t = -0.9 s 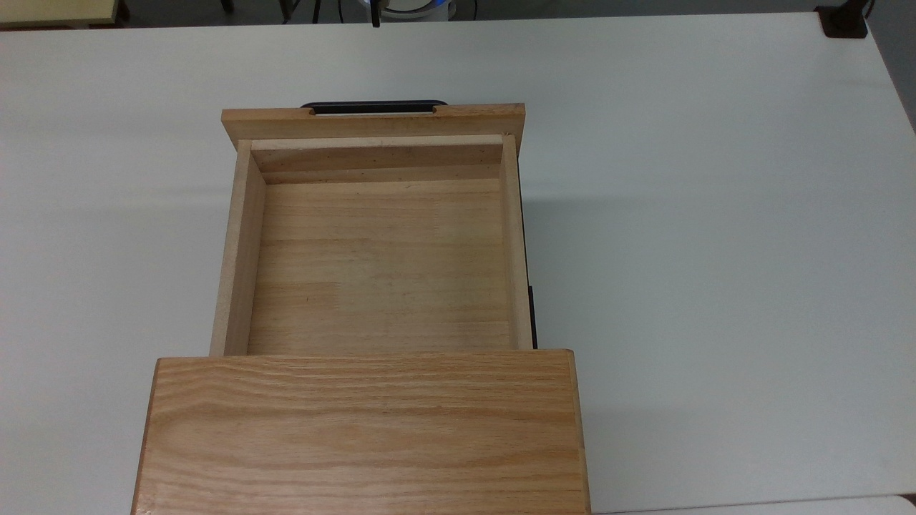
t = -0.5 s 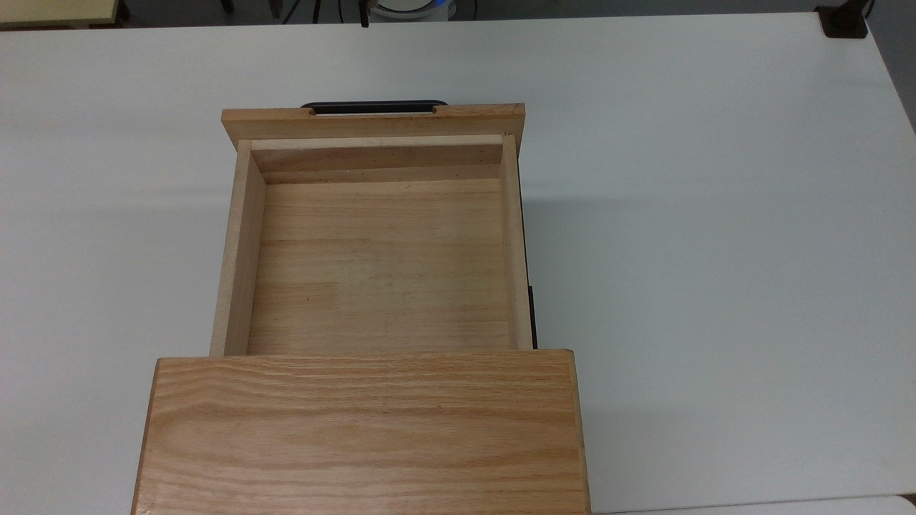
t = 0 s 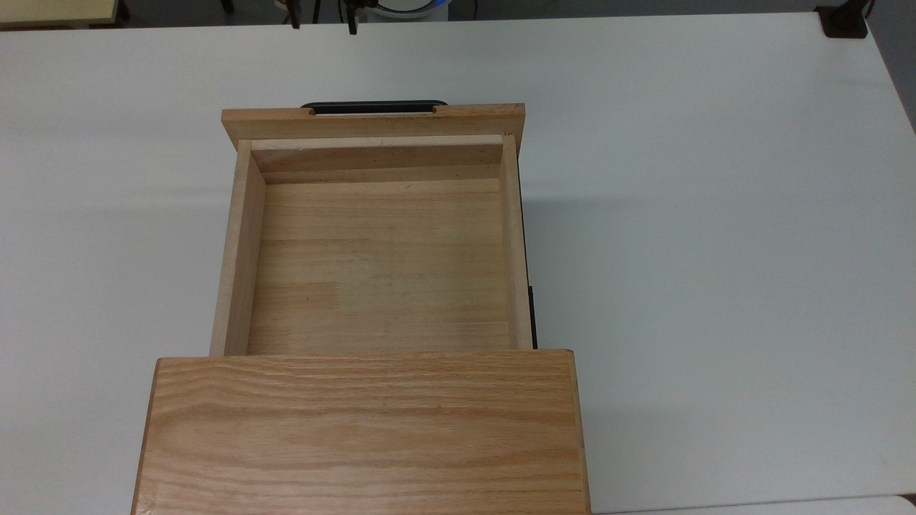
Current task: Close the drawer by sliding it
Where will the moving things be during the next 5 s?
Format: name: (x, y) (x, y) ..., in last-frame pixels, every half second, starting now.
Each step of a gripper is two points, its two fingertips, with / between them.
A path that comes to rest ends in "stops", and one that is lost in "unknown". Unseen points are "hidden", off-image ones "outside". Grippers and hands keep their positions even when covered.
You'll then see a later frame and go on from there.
wooden drawer with black handle: (376, 243) (376, 243) (376, 243) (374, 292) (371, 369) (368, 421) (366, 476) (365, 501) stops
gripper: (302, 26)/(354, 30) (346, 51)/(354, 51) (384, 86)/(388, 86) (387, 146)/(391, 146) (381, 211)/(386, 211) (396, 258)/(400, 259) (395, 308)/(399, 308) (393, 334)/(398, 334) (374, 318)/(378, 318) (345, 137)/(391, 143) (310, 48)/(390, 61)

